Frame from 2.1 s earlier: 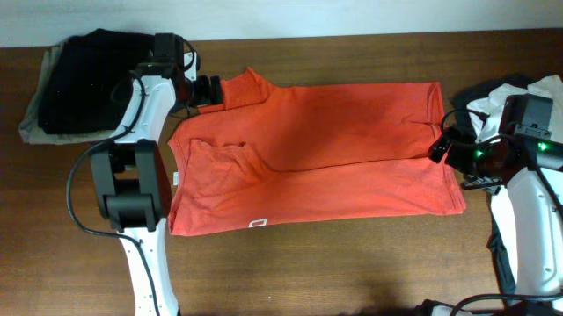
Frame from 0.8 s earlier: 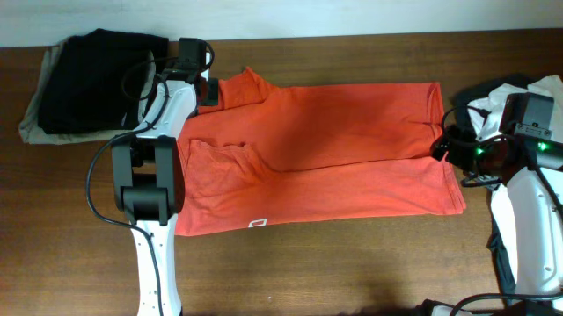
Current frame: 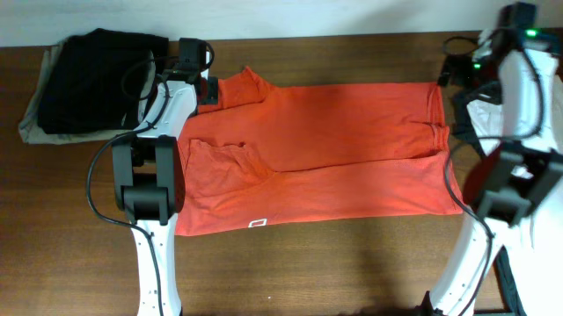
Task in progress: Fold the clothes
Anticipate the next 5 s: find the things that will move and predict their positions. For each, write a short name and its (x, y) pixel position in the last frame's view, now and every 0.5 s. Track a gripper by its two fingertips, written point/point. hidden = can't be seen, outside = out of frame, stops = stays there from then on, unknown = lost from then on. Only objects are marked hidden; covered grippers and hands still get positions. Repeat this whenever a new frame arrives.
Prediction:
red T-shirt: (310, 154) (310, 154) (310, 154) (310, 154) (310, 154) (310, 154) (311, 154) (311, 153) (313, 157) (313, 169) (313, 176)
robot's left gripper: (201, 93)/(201, 93) (201, 93)/(201, 93) (201, 93)/(201, 93) (201, 93)/(201, 93) (201, 93)/(201, 93) (201, 91)/(201, 91) (188, 60)/(188, 60) (186, 59)/(186, 59) (179, 78)/(179, 78) (179, 121)/(179, 121) (165, 147)/(165, 147)
robot's right gripper: (436, 84)/(474, 95) (415, 80)/(452, 85) (414, 86)/(448, 90) (417, 83)/(442, 87) (425, 85)/(441, 89) (432, 87)/(433, 87) (448, 93)/(449, 93) (452, 88)/(452, 88) (459, 93)/(459, 94) (460, 115)/(461, 115) (475, 123)/(475, 123)

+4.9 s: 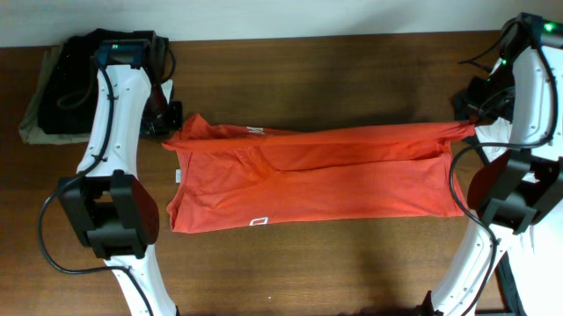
red T-shirt: (313, 175) (313, 178) (311, 183) (310, 184) (310, 184) (310, 184) (313, 184) (312, 184) (302, 185) (286, 183) (283, 183)
robot's left gripper: (165, 142)/(165, 142) (163, 156)/(163, 156) (160, 184)/(160, 184) (159, 195)/(159, 195) (153, 196)/(167, 195) (179, 181)/(184, 181) (232, 165)/(232, 165) (222, 174)/(222, 174) (202, 178)/(202, 178) (182, 179)/(182, 179) (158, 153)/(176, 147)
robot's right gripper: (471, 125)/(471, 125) (474, 130)/(474, 131) (477, 144)/(478, 145) (473, 151)/(473, 151) (463, 154)/(486, 164) (461, 150)/(487, 160) (436, 164)/(436, 164) (424, 176)/(424, 176) (422, 174)/(422, 174) (419, 168)/(419, 168) (425, 113)/(447, 122)

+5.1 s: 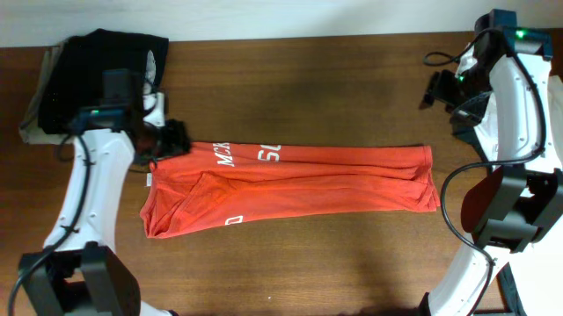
red T-shirt: (283, 183) (283, 183) (283, 183) (283, 183) (283, 183) (283, 183) (283, 183) (283, 183) (283, 183) (282, 183) (272, 183)
robot's left gripper: (163, 155)/(194, 147) (192, 182)/(215, 179) (195, 180)/(215, 178) (205, 178)/(205, 178) (201, 186)/(201, 186) (208, 201)/(208, 201) (209, 203)/(226, 203) (219, 186)/(224, 186) (224, 190)/(224, 190) (211, 192)/(211, 192) (188, 196)/(188, 196)
robot's right gripper: (418, 107)/(448, 121) (414, 111)/(446, 124) (414, 110)/(446, 123) (413, 110)/(445, 124) (413, 110)/(445, 123) (413, 110)/(445, 123) (413, 110)/(445, 124) (412, 127)/(418, 129) (393, 171)/(393, 171) (399, 184)/(399, 184) (394, 182)/(394, 182)

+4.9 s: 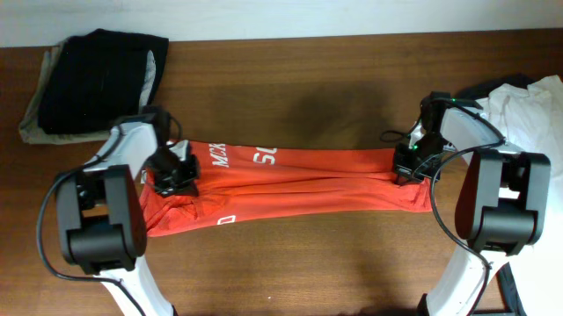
red T-shirt: (278, 183) (246, 187) (242, 188) (241, 188) (249, 188) (268, 188) (268, 184) (249, 187) stops
robot's left gripper: (197, 195)/(197, 195) (163, 202)/(163, 202) (121, 189)/(159, 167) (125, 188)/(162, 166) stops
robot's right gripper: (398, 183)/(398, 183) (405, 162)/(405, 162) (403, 146)/(438, 162) (377, 166)/(404, 181) (343, 181)/(352, 185) (393, 179)/(393, 179) (369, 150)/(369, 150) (297, 157)/(297, 156) (261, 161)/(287, 156) (283, 154)/(302, 152) (266, 187)/(286, 183)

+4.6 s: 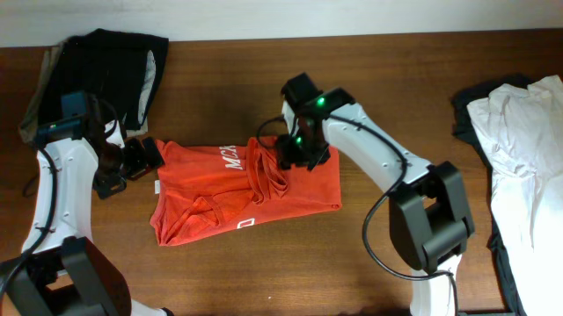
red T-shirt: (245, 187) (245, 187) (245, 187) (245, 187) (245, 187) (245, 187) (245, 187) (245, 187) (246, 185) (249, 176) (249, 176)
robot's left gripper: (126, 188)/(163, 165) (126, 188)/(163, 165) (126, 188)/(163, 165) (126, 188)/(163, 165) (126, 187)/(163, 165) (126, 187)/(163, 165) (126, 187)/(163, 165) (126, 187)/(163, 165) (126, 187)/(163, 165) (126, 186)/(163, 163) (133, 173)/(166, 155)
robot's right gripper: (278, 167)/(299, 164) (266, 190)/(285, 186) (268, 203)/(269, 203) (259, 218)/(272, 213) (288, 168)/(299, 165) (271, 196)/(271, 196) (256, 200)/(256, 200) (270, 143)/(270, 143) (247, 166)/(248, 165) (261, 133)/(262, 133) (334, 65)/(371, 69)

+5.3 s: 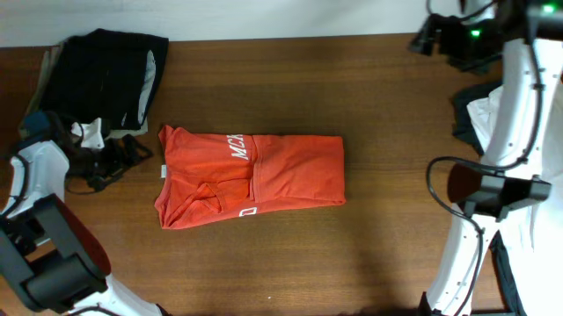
red T-shirt: (249, 176) (249, 176) (251, 176) (237, 180) (220, 168) (252, 169) stops
robot's left gripper: (128, 174)/(155, 156) (150, 178)/(174, 161) (187, 168)/(198, 162) (171, 177)/(171, 177) (172, 133)/(172, 133) (255, 133)/(255, 133) (286, 160)/(286, 160) (166, 124)/(199, 115) (199, 157)/(226, 150) (231, 157)/(251, 156) (251, 166)/(251, 166)
robot's right gripper: (414, 47)/(450, 61) (449, 42)/(488, 59) (448, 42)/(486, 58) (442, 53)/(479, 69) (411, 82)/(446, 96) (408, 88)/(443, 102) (408, 88)/(443, 102) (382, 87)/(417, 97) (285, 106)/(320, 102) (295, 103)/(331, 102) (311, 95)/(347, 96)

